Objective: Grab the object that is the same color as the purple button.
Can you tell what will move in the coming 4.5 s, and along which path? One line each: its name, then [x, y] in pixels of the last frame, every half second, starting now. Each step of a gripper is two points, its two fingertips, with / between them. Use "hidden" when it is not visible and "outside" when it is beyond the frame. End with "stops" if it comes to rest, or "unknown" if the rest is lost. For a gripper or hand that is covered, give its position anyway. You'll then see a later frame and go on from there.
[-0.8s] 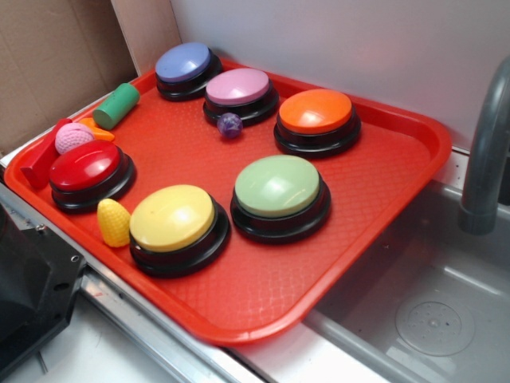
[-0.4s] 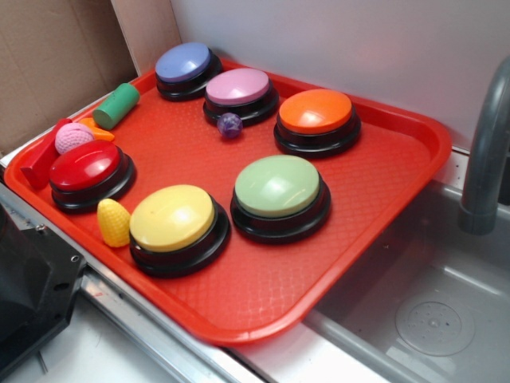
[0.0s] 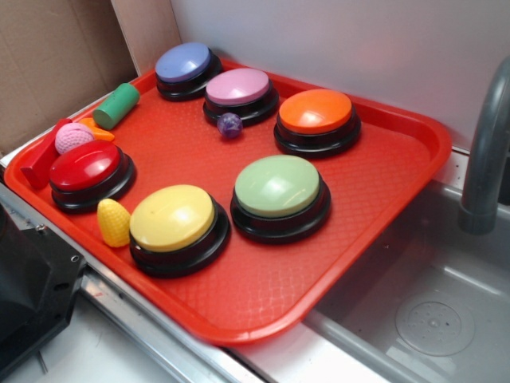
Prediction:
small purple ball: [229, 125] [229, 125] [229, 125] [229, 125] [229, 125] [229, 125] [229, 125] [229, 125] [190, 77] [150, 30]
robot's right gripper: outside [95, 21]/[159, 18] [146, 74]/[206, 58] [174, 104]/[229, 85] [190, 122]/[241, 102] [200, 140]/[250, 120] [217, 136]/[253, 121] [223, 135]/[253, 122] [188, 85]/[222, 77] [134, 23]/[165, 22]

